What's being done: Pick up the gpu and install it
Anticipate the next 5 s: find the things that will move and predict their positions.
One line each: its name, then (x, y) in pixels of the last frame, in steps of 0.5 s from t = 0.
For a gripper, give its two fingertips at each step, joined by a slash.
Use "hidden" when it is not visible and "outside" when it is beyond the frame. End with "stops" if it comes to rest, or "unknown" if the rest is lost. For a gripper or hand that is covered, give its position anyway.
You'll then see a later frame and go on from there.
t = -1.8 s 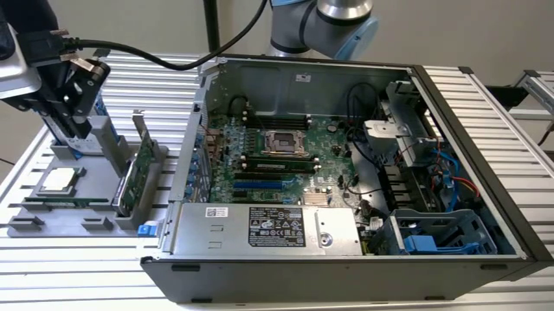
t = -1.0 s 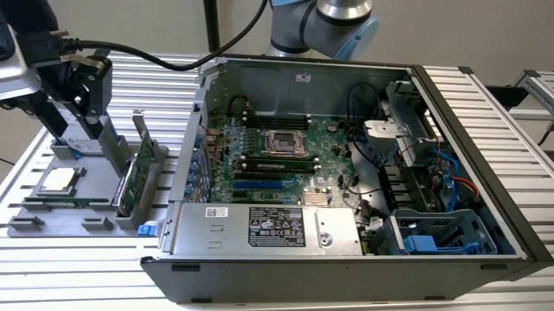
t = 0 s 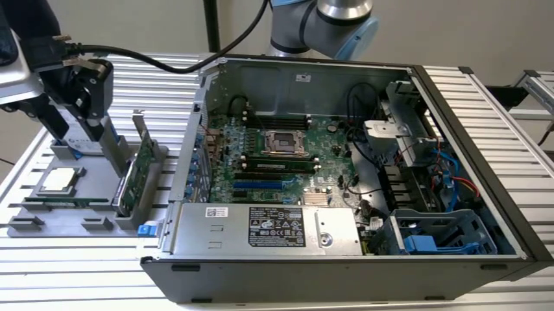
gripper: (113, 133)/(38, 129) (114, 134)/(40, 130) (115, 136)/(41, 132) (115, 138)/(42, 133) (116, 139)/(43, 135) (117, 141)/(44, 137) (118, 142)/(46, 138) (119, 144)/(47, 140) stops

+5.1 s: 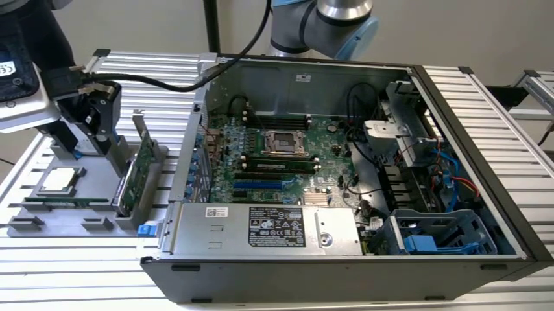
gripper: (120, 147)/(49, 143) (121, 149)/(50, 145) (122, 152)/(52, 148) (123, 155)/(54, 151) (124, 157)/(55, 153) (124, 159)/(56, 155) (125, 159)/(56, 156) (125, 160)/(57, 156) (126, 162)/(58, 158) stops

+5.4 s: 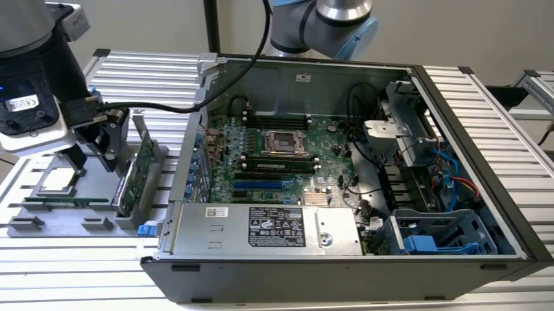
gripper: (127, 165)/(60, 161) (128, 168)/(62, 164) (130, 171)/(65, 167) (133, 167)/(70, 164) (136, 162)/(74, 158) (139, 156)/(79, 153) (142, 151)/(83, 148) (144, 146)/(87, 143) (146, 145)/(89, 142) (147, 144)/(91, 141) (148, 146)/(94, 143)

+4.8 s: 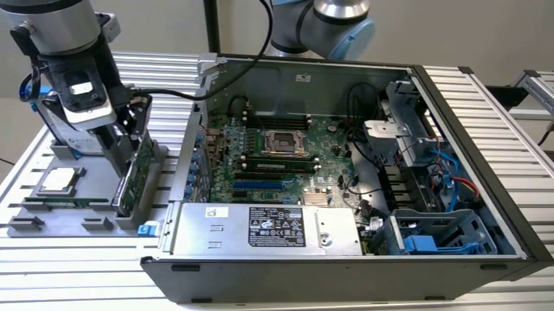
gripper: (148, 145)/(93, 142) (149, 148)/(95, 145) (150, 152)/(96, 150) (151, 158)/(97, 155) (151, 164)/(98, 161) (152, 166)/(99, 163) (152, 167)/(100, 164) (153, 167)/(100, 165) (153, 169)/(101, 167) stops

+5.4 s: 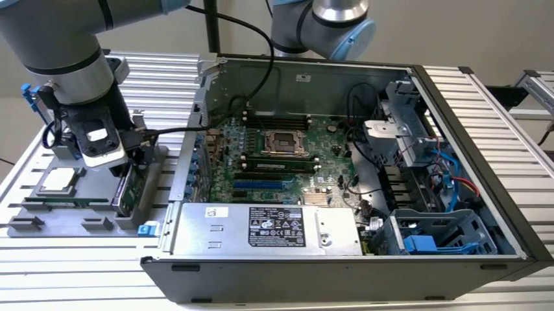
gripper: (155, 173)/(103, 170) (155, 173)/(103, 170) (132, 176)/(132, 176) stops

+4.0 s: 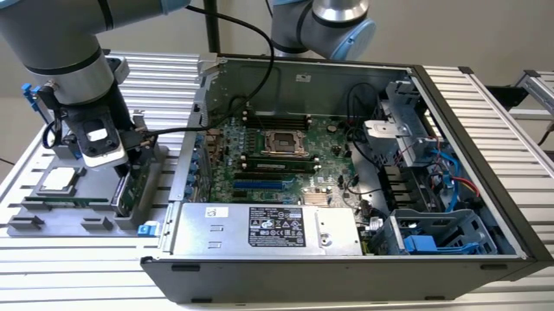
green graphics card: (135, 172) (135, 172) (134, 171) (134, 170) (133, 167) (131, 164) (129, 161) (128, 159) stops
gripper: (132, 176)/(132, 176) (132, 176)/(132, 176) (131, 175)/(131, 175) (130, 173)/(130, 173) (129, 171)/(129, 171) (128, 168)/(128, 168) (126, 165)/(126, 165) stops

